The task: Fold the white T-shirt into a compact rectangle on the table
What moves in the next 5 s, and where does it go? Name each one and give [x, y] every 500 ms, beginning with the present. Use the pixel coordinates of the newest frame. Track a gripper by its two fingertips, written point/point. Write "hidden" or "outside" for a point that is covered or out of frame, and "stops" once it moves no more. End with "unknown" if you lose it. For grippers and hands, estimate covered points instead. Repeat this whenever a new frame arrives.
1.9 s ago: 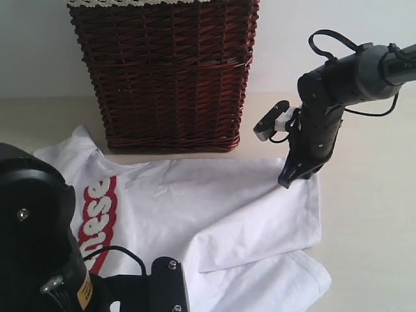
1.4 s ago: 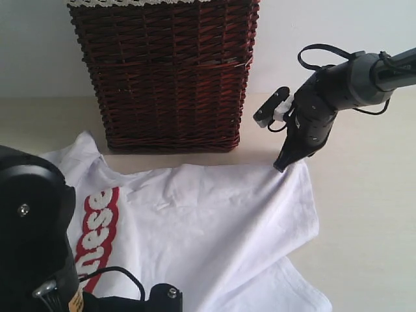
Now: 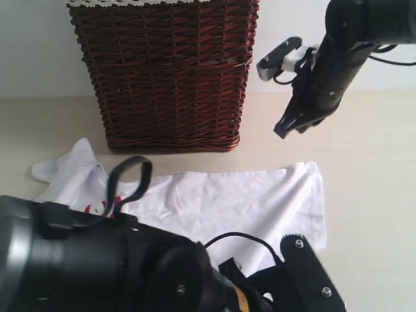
white T-shirt: [169, 246] [169, 246] [175, 248] [179, 248] [180, 247] [180, 247] [180, 247] [200, 242] [218, 237] stops
robot's left gripper: outside outside outside outside outside [97, 201]/[97, 202] [58, 232]/[59, 233] [58, 219]/[58, 220] [61, 213]/[64, 214] [70, 176]/[98, 178] [107, 185]/[112, 186]
robot's right gripper: [297, 129]/[298, 128] [291, 176]/[291, 176] [288, 178]/[288, 178] [286, 175]/[286, 175] [285, 135]/[285, 135] [302, 165]/[302, 165] [309, 246]/[309, 245] [363, 225]/[363, 225] [382, 212]/[382, 212] [298, 139]/[298, 139] [285, 121]/[285, 121]

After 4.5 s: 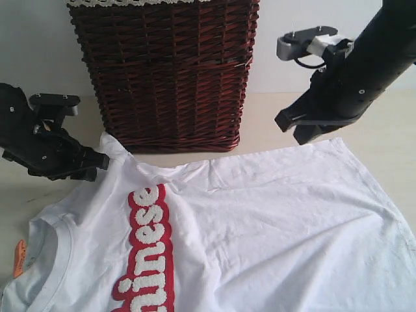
white T-shirt: [219, 237] [219, 237] [210, 236] [201, 234] [200, 234] [200, 234] [200, 234] [191, 233] [185, 233] stops
robot's left gripper: [70, 176]/[98, 178] [107, 185]/[112, 186] [51, 185]/[54, 185] [20, 171]/[28, 171] [27, 141]/[33, 141] [41, 273]/[41, 273] [3, 291]/[4, 292] outside [2, 201]/[3, 201] [33, 214]/[34, 214] [36, 225]/[37, 225]
robot's right gripper: [298, 139]/[298, 139] [285, 121]/[285, 121] [284, 120]/[284, 120] [283, 122]/[283, 122] [283, 122]/[283, 122] [284, 123]/[285, 123] [285, 125]/[285, 125] [284, 124]/[285, 124] [291, 132]/[291, 132] [323, 196]/[323, 196] [342, 206]/[343, 206]

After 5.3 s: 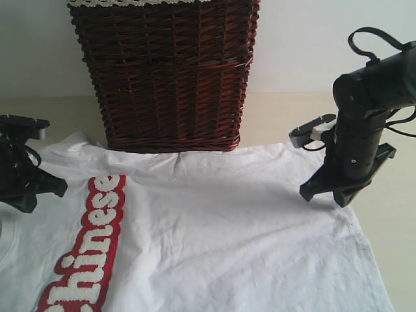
white T-shirt: [185, 233] [185, 233] [174, 233] [169, 233] stops
robot's left gripper: [34, 210]/[35, 210] [28, 242]/[28, 242] outside [9, 171]/[9, 171] [21, 138]/[53, 138] [56, 147]/[71, 147] [56, 139]/[57, 140] [45, 181]/[46, 182] [27, 131]/[43, 135] [81, 145]/[82, 145] [72, 148]/[72, 149]
robot's right gripper: [339, 202]/[339, 202] [308, 211]/[309, 210] [306, 201]/[307, 201] [281, 166]/[281, 166] [281, 125]/[281, 125] [280, 121]/[280, 121] [280, 123]/[280, 123] [281, 130]/[281, 130] [279, 130]/[279, 130] [278, 124]/[278, 124] [278, 122]/[278, 122]

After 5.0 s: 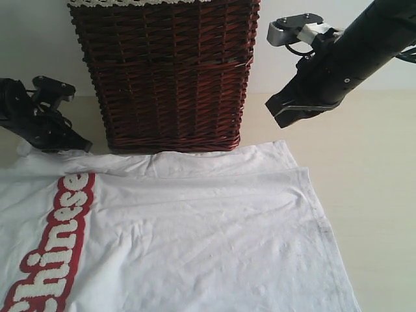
dark wicker basket: [167, 73] [167, 73] [167, 73] [167, 73] [167, 73] [175, 73] [180, 73] stops
robot's left gripper: [72, 148]/[72, 149] [74, 140]/[74, 141] [75, 137]/[75, 137] [72, 150]/[72, 150] [80, 135]/[80, 135] [100, 136]/[101, 136] [81, 120]/[81, 120] [69, 143]/[70, 143] [73, 139]/[73, 139] [63, 122]/[63, 122] [41, 132]/[41, 133]
robot's right gripper: [278, 122]/[278, 122] [278, 121]/[278, 121] [278, 121]/[278, 121] [278, 121]/[278, 121] [278, 123]/[278, 123] [278, 123]/[278, 123] [278, 123]/[278, 123] [279, 128]/[279, 128] [279, 128]/[279, 128] [278, 126]/[279, 125] [277, 131]/[281, 129]

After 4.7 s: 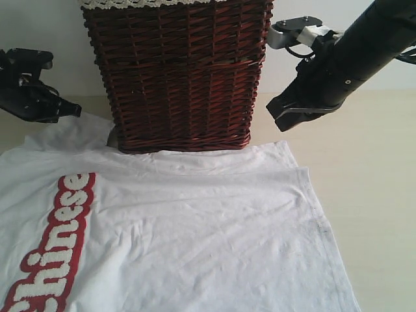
robot's left gripper: [58, 120]/[58, 120] [17, 141]/[18, 142] outside outside outside outside outside outside outside stops
robot's right gripper: [278, 126]/[279, 125] [276, 131]/[282, 129] [266, 128]/[273, 126] [260, 124]/[266, 123] [259, 127]/[265, 125] [259, 129]/[265, 127] [260, 129]/[266, 128] [261, 130]/[267, 128] [263, 138]/[269, 136] [264, 140]/[270, 138] [260, 145]/[281, 136]

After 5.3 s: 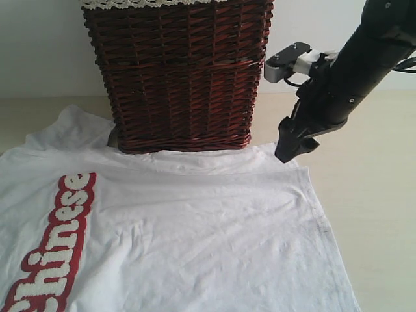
robot's right gripper: [277, 157]/[301, 136] [294, 160]/[317, 133] [310, 180]/[312, 130] [329, 224]/[309, 177] [328, 239]/[311, 189] [330, 241]/[316, 190] [326, 253]/[312, 203] [326, 253]/[312, 203] [326, 253]/[312, 203] [326, 253]/[312, 203] [323, 250]/[310, 200]

